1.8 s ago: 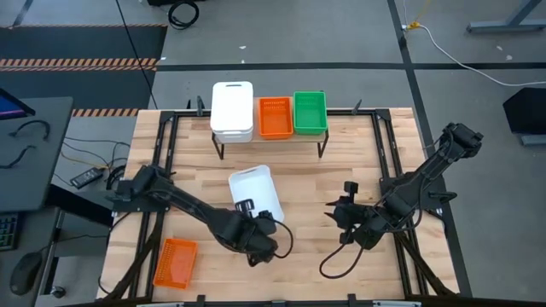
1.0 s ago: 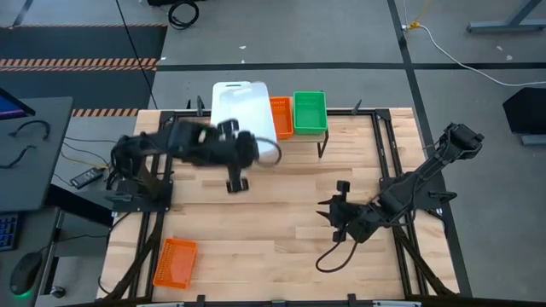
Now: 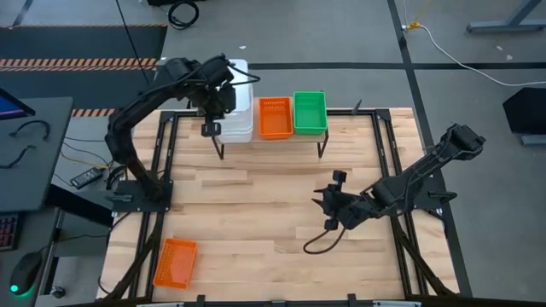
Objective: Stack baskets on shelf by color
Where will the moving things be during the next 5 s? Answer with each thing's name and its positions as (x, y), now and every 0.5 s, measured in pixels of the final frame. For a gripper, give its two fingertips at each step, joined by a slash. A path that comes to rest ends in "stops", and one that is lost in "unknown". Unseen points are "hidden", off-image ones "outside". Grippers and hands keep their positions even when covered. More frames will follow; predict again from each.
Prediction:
white plastic basket: (229, 89) (231, 93) (230, 96) (229, 94) (227, 91) (229, 97) (233, 104) stops
robot's left gripper: (225, 119)/(225, 119) (225, 123)/(225, 123) (226, 126)/(226, 126) (226, 124)/(227, 131) (225, 123)/(225, 124) (225, 124)/(225, 126) (223, 127)/(223, 131) (226, 121)/(226, 125) (227, 128)/(228, 132) (235, 191)/(234, 198) (216, 238)/(219, 253)

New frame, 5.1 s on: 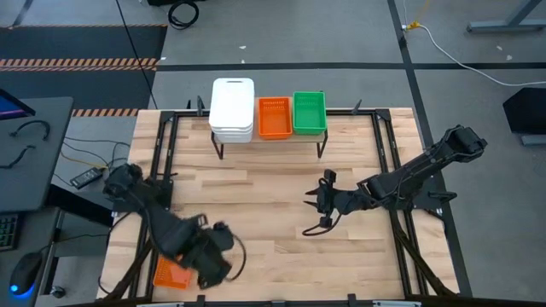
orange plastic basket: (176, 263) (176, 263) (176, 263) (176, 263) (176, 259) (176, 257) (176, 257) (189, 251) (228, 232) (268, 212) (276, 207)
robot's left gripper: (211, 246)/(214, 262) (188, 278)/(193, 293) (176, 288)/(183, 300) (164, 293)/(171, 303) (166, 286)/(171, 297) (165, 276)/(169, 288) (168, 273)/(171, 285) (189, 271)/(189, 272) (236, 248)/(236, 249) (275, 230)/(275, 231) (275, 221)/(275, 230)
robot's right gripper: (304, 201)/(305, 193) (303, 217)/(303, 210) (307, 232)/(306, 224) (309, 239)/(307, 231) (309, 237)/(307, 229) (309, 238)/(307, 230) (310, 239)/(308, 231) (310, 239)/(308, 231) (315, 241)/(313, 233) (324, 242)/(322, 234) (326, 243)/(323, 236)

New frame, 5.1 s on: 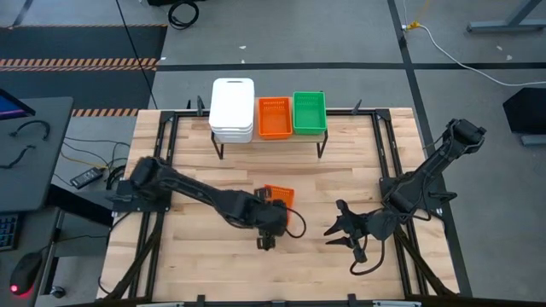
orange plastic basket: (276, 206) (276, 206) (276, 206) (276, 206) (278, 204) (279, 198) (282, 181) (284, 136) (278, 106) stops
robot's left gripper: (275, 216)/(275, 226) (274, 216)/(276, 227) (271, 228)/(271, 237) (249, 215)/(248, 224) (249, 210)/(249, 218) (251, 202)/(251, 210) (251, 205)/(250, 213) (251, 203)/(251, 211) (251, 200)/(252, 208) stops
robot's right gripper: (326, 243)/(323, 236) (310, 237)/(308, 229) (294, 242)/(292, 231) (271, 234)/(271, 221) (272, 231)/(273, 219) (279, 219)/(280, 212) (282, 210)/(282, 210) (286, 164)/(286, 164) (276, 131)/(276, 131) (275, 126)/(275, 126) (279, 131)/(279, 131)

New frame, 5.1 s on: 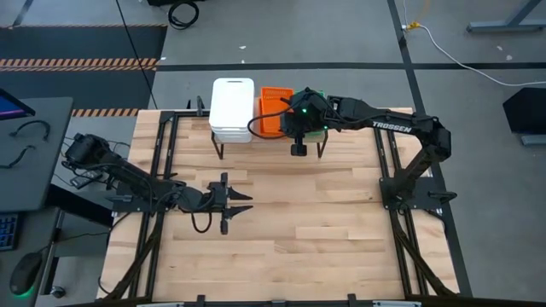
robot's right gripper: (279, 131)/(279, 131) (277, 130)/(277, 128) (277, 130)/(277, 127) (277, 129)/(277, 128) (276, 131)/(276, 125) (275, 138)/(275, 133) (276, 135)/(276, 130) (274, 138)/(274, 133) (269, 140)/(270, 135) (264, 137)/(264, 133) (265, 137)/(266, 133)

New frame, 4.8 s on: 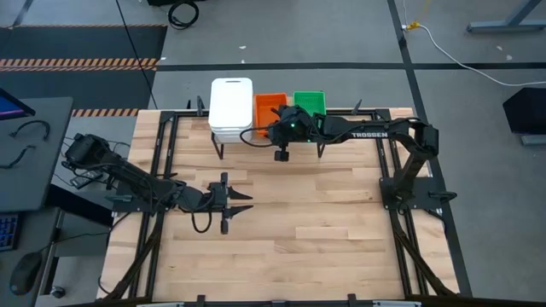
robot's right gripper: (265, 136)/(265, 132) (268, 135)/(269, 131) (267, 137)/(268, 132) (266, 139)/(267, 135) (265, 139)/(266, 132) (284, 133)/(285, 124) (310, 135)/(311, 127) (309, 132)/(310, 124) (309, 135)/(309, 127) (308, 138)/(308, 130) (310, 143)/(310, 135)

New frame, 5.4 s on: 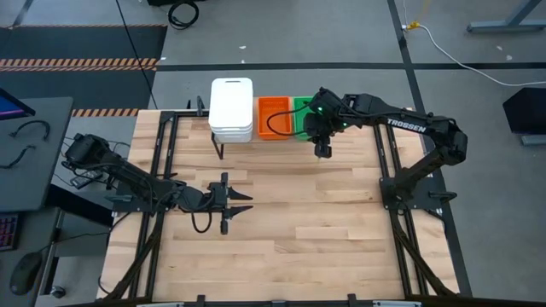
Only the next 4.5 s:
robot's left gripper: (253, 199)/(253, 206) (253, 199)/(253, 206) (243, 194)/(243, 202) (229, 191)/(229, 194) (224, 187)/(224, 187) (215, 186)/(215, 186) (210, 187)/(210, 187) (208, 187)/(208, 187) (210, 183)/(210, 183) (213, 179)/(213, 179)
robot's right gripper: (308, 141)/(308, 134) (306, 140)/(306, 132) (315, 160)/(315, 152) (321, 175)/(320, 170) (330, 174)/(330, 173) (330, 173)/(330, 173) (331, 182)/(331, 182) (336, 178)/(336, 178) stops

